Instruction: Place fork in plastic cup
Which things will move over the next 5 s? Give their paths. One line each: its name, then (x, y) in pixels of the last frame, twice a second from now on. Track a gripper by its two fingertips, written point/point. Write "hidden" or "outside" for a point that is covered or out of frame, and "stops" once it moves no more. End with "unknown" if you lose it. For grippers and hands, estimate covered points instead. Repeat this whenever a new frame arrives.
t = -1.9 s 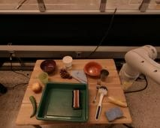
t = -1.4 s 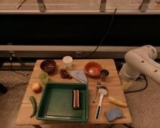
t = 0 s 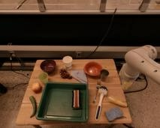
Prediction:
white dish brush: (101, 101) (101, 101) (101, 101) (101, 101) (101, 101) (101, 101) (103, 102) (103, 102) (103, 103) stops
robot's right gripper: (123, 90)/(119, 75) (123, 90)/(119, 75) (117, 92)/(111, 78) (101, 95)/(92, 83) (95, 94)/(86, 84) (99, 92)/(89, 82) (101, 94)/(91, 85) (99, 96)/(90, 87) (99, 98)/(90, 88) (98, 97)/(91, 90) (96, 93)/(95, 92)

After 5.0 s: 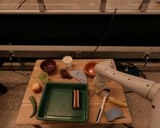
metal fork: (97, 90) (98, 91) (98, 90) (99, 87) (100, 85) (96, 83) (90, 83) (83, 84) (82, 84) (77, 81) (68, 78)
robot's right gripper: (96, 93)/(95, 92) (95, 92)/(95, 92) (95, 91)/(94, 90) (96, 89)/(95, 88) (99, 86)/(98, 85) (97, 85)/(96, 84) (90, 85)/(89, 84) (82, 85)/(81, 85) (82, 86)/(81, 85) (80, 84)/(79, 83) (67, 79)/(66, 78)

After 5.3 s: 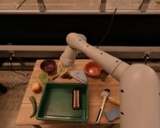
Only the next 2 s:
metal fork: (60, 75) (50, 75) (42, 76) (39, 77) (38, 78)
robot's right gripper: (60, 76)/(59, 75) (50, 76)/(49, 75) (41, 78)/(40, 77) (38, 79)/(37, 78) (38, 80)/(35, 79)

